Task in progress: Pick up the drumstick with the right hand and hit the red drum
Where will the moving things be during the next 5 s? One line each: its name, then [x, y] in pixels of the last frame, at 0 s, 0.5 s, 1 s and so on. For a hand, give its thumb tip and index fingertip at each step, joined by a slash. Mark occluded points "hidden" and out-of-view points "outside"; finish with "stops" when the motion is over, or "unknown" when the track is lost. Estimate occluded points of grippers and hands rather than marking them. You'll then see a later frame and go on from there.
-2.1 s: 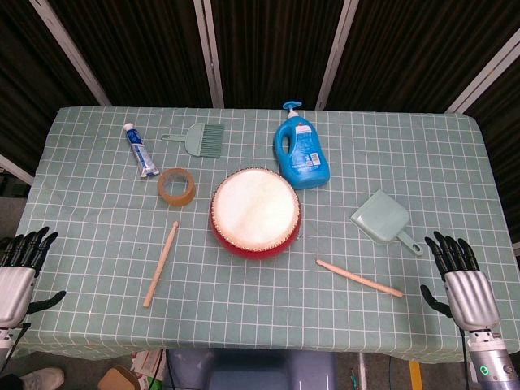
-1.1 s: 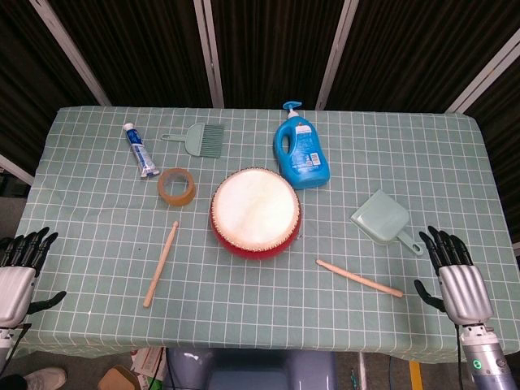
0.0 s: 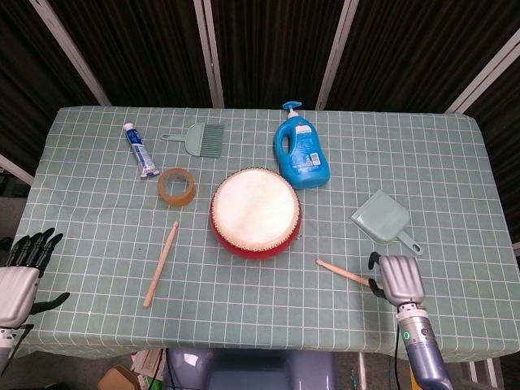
wooden drumstick: [360, 278] [360, 278] [360, 278] [360, 278] [361, 279] [358, 271] [362, 247] [371, 217] [341, 197] [319, 194] [316, 228]
right robot hand: [370, 280]/[370, 267] [369, 288]/[369, 276] [369, 288]/[369, 277] [373, 290]/[373, 279] [379, 289]/[378, 279] [378, 279]/[378, 271] [383, 258]/[384, 250] [393, 231]/[396, 223] [367, 206]/[368, 198] [343, 206]/[344, 197] [339, 226]/[336, 216]

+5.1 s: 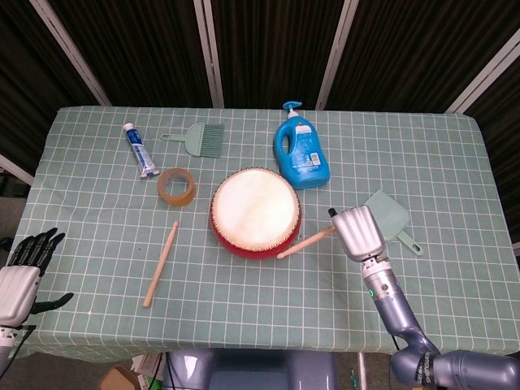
wooden drumstick: [316, 238] [327, 179] [316, 188] [318, 219] [322, 205] [344, 230] [362, 250] [363, 264] [363, 258] stops
left robot hand: [73, 294]/[64, 234] [73, 294]/[65, 234] [74, 294]/[65, 234] [74, 295]/[65, 235] [74, 295]/[65, 235] [74, 295]/[66, 235] [74, 295]/[66, 235] [75, 295]/[66, 235] [74, 295]/[66, 235] [73, 296]/[64, 235] [63, 298]/[54, 237]
right robot hand: [338, 232]/[334, 221] [354, 188]/[356, 180] [344, 194]/[345, 186] [341, 221]/[340, 209] [348, 209]/[347, 198] [371, 236]/[370, 225] [386, 256]/[385, 245] [388, 270]/[387, 259] [389, 271]/[385, 246] [392, 262]/[389, 219] [426, 278]/[430, 227]

